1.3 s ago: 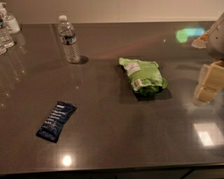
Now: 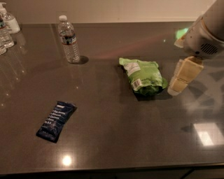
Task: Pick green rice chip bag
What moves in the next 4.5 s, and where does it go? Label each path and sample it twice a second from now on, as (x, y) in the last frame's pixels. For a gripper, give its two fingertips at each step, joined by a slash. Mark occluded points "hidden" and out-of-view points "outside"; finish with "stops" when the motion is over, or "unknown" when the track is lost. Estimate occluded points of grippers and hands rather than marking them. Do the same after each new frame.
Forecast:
green rice chip bag: (144, 76) (144, 76) (144, 76) (144, 76) (144, 76) (144, 74) (145, 72) (143, 65) (142, 54) (141, 45)
robot gripper: (172, 93)/(175, 44) (164, 96)/(167, 50) (156, 99)/(160, 57) (149, 102)/(153, 62) (147, 98)/(150, 67) (146, 91)/(148, 73) (149, 80)/(149, 72) (148, 71)/(149, 64) (149, 60)/(149, 53) (149, 51)/(149, 43)

